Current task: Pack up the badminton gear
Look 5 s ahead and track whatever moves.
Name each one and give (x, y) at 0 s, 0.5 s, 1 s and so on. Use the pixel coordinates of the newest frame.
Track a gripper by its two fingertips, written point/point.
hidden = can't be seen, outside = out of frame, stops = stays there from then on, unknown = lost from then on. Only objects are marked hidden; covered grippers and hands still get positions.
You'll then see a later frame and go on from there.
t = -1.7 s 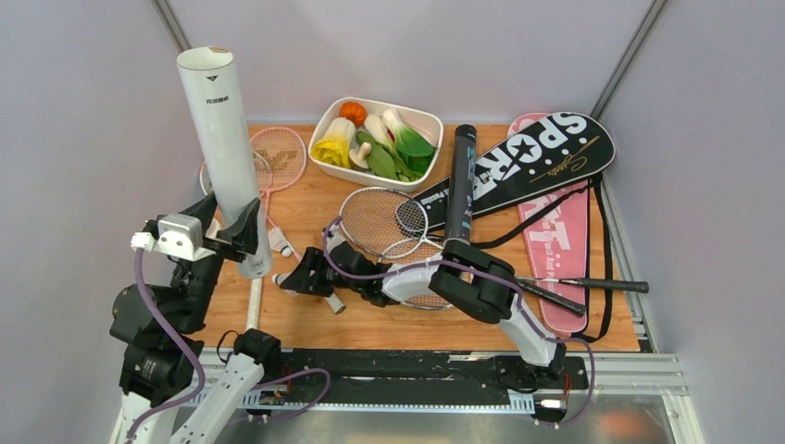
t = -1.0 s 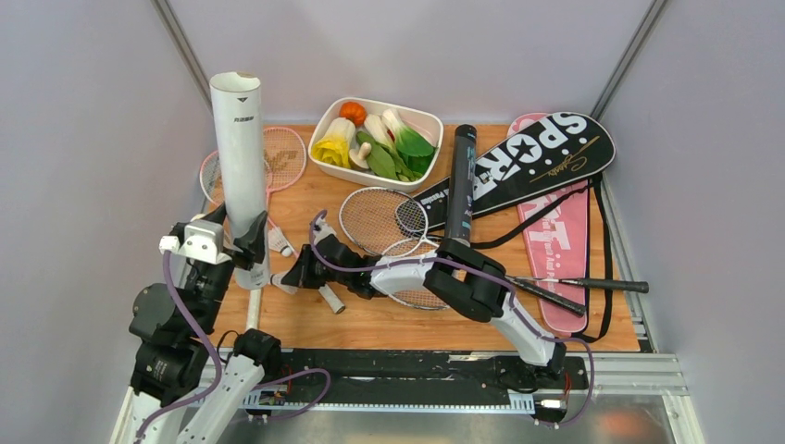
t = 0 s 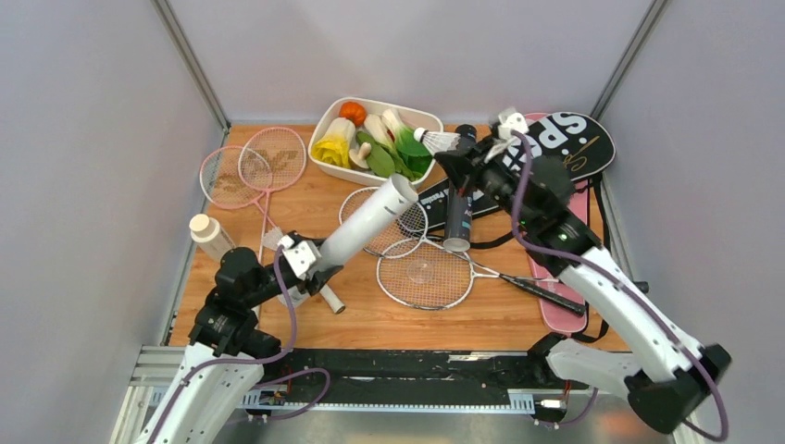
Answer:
white shuttlecock tube: (348, 240) (358, 240) (368, 239) (378, 238) (375, 241) (372, 240) (345, 215) (280, 170) (268, 175) (259, 182) (250, 190)
robot's left gripper: (329, 243)/(342, 266) (338, 239)/(347, 264) (340, 229)/(348, 256) (343, 233)/(348, 259) (342, 235)/(347, 261) (339, 232)/(344, 258) (319, 214)/(333, 238) (259, 187)/(287, 204) (239, 200)/(270, 214) (239, 206)/(269, 219) (242, 212)/(271, 225)
robot's right gripper: (436, 154)/(436, 154) (471, 192)/(471, 192) (460, 234)/(460, 234) (433, 232)/(433, 232) (420, 237)/(420, 235) (423, 242)/(428, 222) (438, 214)/(451, 187) (393, 187)/(411, 181) (303, 208)/(321, 193) (275, 231)/(288, 216) (269, 235)/(278, 221)

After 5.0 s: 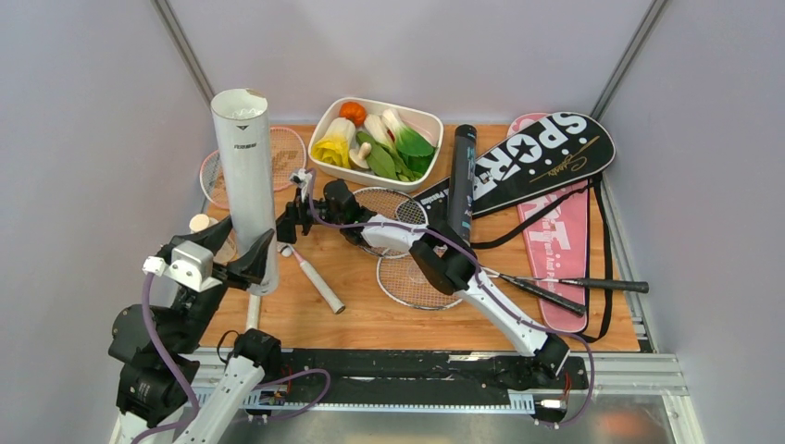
white shuttlecock tube: (249, 190) (250, 192) (251, 193) (252, 194) (252, 194) (251, 194) (237, 191) (235, 194) (297, 217) (321, 222) (328, 222)
white shuttlecock: (280, 242) hidden hidden hidden hidden hidden hidden (278, 223) (342, 141) (364, 112) (340, 127)
robot's left gripper: (242, 212)/(271, 226) (244, 214)/(273, 227) (245, 214)/(274, 228) (247, 216)/(275, 230) (247, 216)/(275, 230) (247, 216)/(275, 230) (235, 214)/(264, 229) (231, 218)/(261, 233) (287, 234)/(309, 251) (314, 234)/(332, 254) (317, 233)/(334, 254)
robot's right gripper: (269, 235)/(278, 221) (274, 244)/(279, 232) (268, 258)/(276, 241) (263, 255)/(278, 234) (264, 255)/(279, 233) (265, 255)/(280, 233) (274, 255)/(283, 242) (273, 242)/(281, 232) (340, 139)/(353, 131) (371, 105)/(382, 93) (329, 138)/(338, 125)

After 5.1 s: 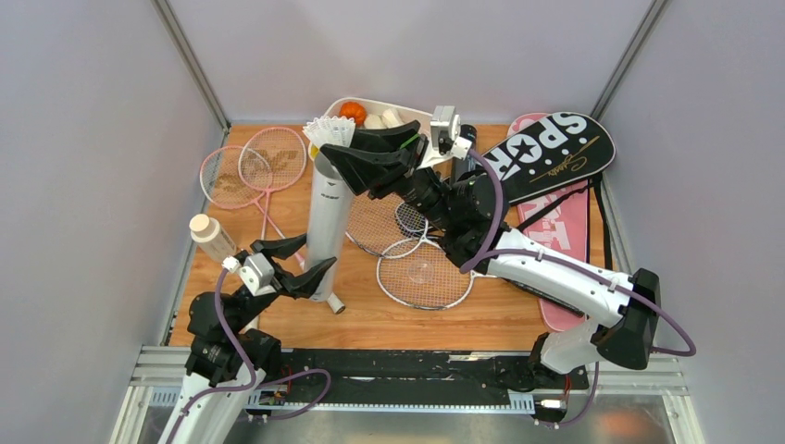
white shuttlecock tube: (328, 222) (329, 222) (337, 229) (343, 238) (347, 248) (345, 250) (344, 246) (329, 241) (326, 242) (321, 242) (313, 235)
white shuttlecock: (329, 135) (340, 157) hidden hidden (406, 222) hidden hidden (382, 217) (380, 220) (376, 221) (368, 212)
robot's left gripper: (316, 233)/(334, 254) (317, 233)/(334, 254) (314, 235)/(332, 257) (318, 240)/(331, 264) (320, 243)/(333, 268) (324, 246)/(336, 271) (319, 240)/(332, 264) (304, 239)/(321, 260) (300, 245)/(317, 266) (294, 241)/(312, 261) (285, 236)/(304, 256)
robot's right gripper: (325, 142)/(334, 128) (323, 159)/(343, 129) (341, 166)/(366, 132) (409, 195)/(434, 170) (399, 224)/(424, 202) (374, 246)/(394, 220) (378, 231)/(406, 205) (411, 220)/(437, 204) (411, 257)/(423, 252) (405, 270)/(414, 267) (406, 274)/(409, 274)

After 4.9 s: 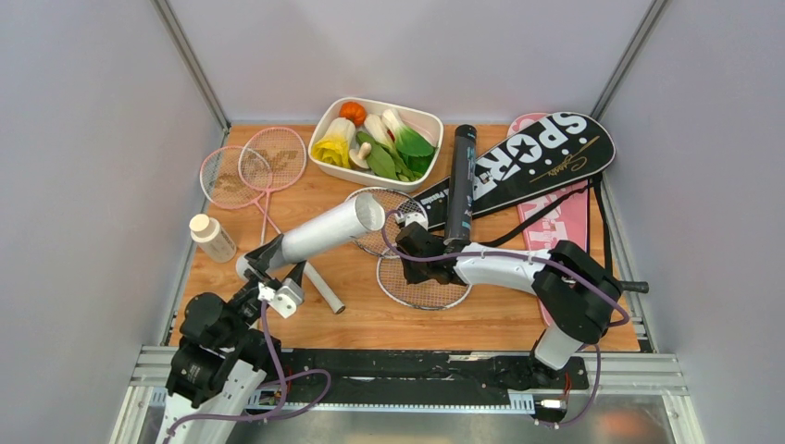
white shuttlecock tube: (313, 235) (312, 235) (320, 242) (328, 249) (334, 252) (337, 253) (337, 253) (337, 253) (335, 255) (335, 250) (331, 248)
white shuttlecock: (368, 212) (367, 212) (376, 221) (385, 230) (390, 234) hidden hidden hidden hidden hidden hidden
clear plastic tube lid: hidden hidden hidden (435, 197) (423, 209) (399, 230) (397, 235) (394, 237) (390, 240) (389, 236) (383, 225)
robot's left gripper: (285, 236)/(305, 256) (283, 235)/(303, 255) (283, 235)/(302, 255) (301, 244)/(316, 265) (311, 245)/(325, 268) stops
robot's right gripper: (406, 275)/(410, 273) (408, 273)/(409, 273) (406, 258)/(406, 258) (416, 215)/(416, 215) (418, 223)/(418, 223) (397, 235)/(397, 235) (392, 244)/(392, 244) (389, 248)/(389, 248) (381, 252)/(381, 252) (395, 240)/(396, 232) (385, 227)/(386, 225)

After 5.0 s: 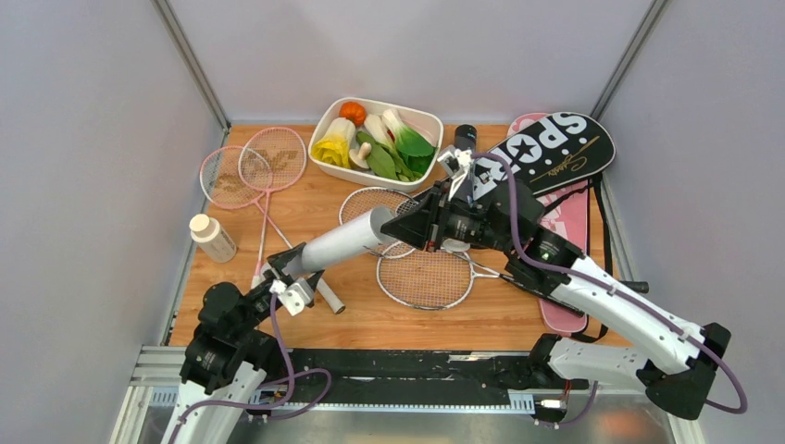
white shuttlecock tube: (331, 248) (333, 235) (325, 221) (313, 219) (319, 234) (327, 238) (329, 240) (324, 243) (324, 243) (321, 245) (317, 247)
clear plastic tube lid: (383, 224) (374, 196) (342, 157) (296, 140) (290, 167) (296, 176) (297, 181) (292, 183) (290, 184) (284, 187) (280, 188)
black shuttlecock tube: (461, 188) (461, 188) (461, 188) (461, 188) (461, 187) (461, 186) (443, 184) (411, 182) (376, 216) (355, 242) (351, 245)
robot's left gripper: (309, 246)/(324, 268) (311, 245)/(326, 267) (310, 224)/(330, 236) (302, 226)/(323, 220) (309, 244)/(327, 234) (300, 237)/(322, 224) (282, 240)/(305, 228) (265, 232)/(288, 218) (253, 230)/(277, 215) (251, 229)/(275, 215) (262, 224)/(291, 216)
robot's right gripper: (381, 228)/(382, 227) (388, 224)/(398, 216) (437, 183)/(474, 179) (455, 190)/(491, 194) (454, 205)/(486, 209) (450, 206)/(479, 209) (454, 206)/(473, 208) (413, 211)/(434, 206) (374, 251)/(393, 242) (361, 268)/(380, 260) (376, 229)/(400, 224)

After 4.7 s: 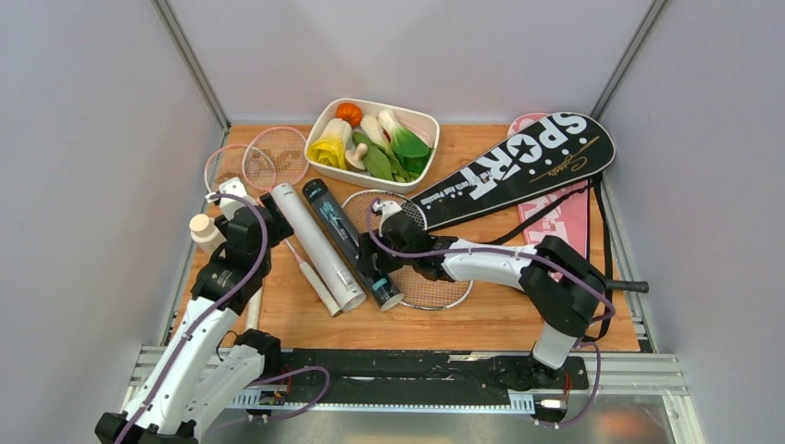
white racket with black grip: (455, 258) (453, 258) (451, 259) (442, 256) (425, 246) (408, 236) (405, 226) (409, 221) (445, 202) (496, 175) (542, 162)
robot's left gripper: (253, 227)/(280, 214) (272, 222)/(300, 218) (281, 223)/(307, 222) (285, 223)/(309, 223) (294, 213)/(318, 213) (321, 200)/(336, 200) (335, 192)/(335, 192) (345, 183)/(345, 183) (339, 168)/(354, 173) (341, 169)/(358, 178) (414, 202)/(424, 214)
robot's right gripper: (358, 265)/(382, 256) (414, 228)/(428, 224) (433, 255)/(443, 248) (442, 248)/(442, 248) (431, 242)/(431, 242) (396, 232)/(397, 232) (395, 243)/(411, 229) (408, 254)/(410, 248) (415, 238)/(415, 238) (475, 184)/(475, 184) (525, 199)/(525, 199)

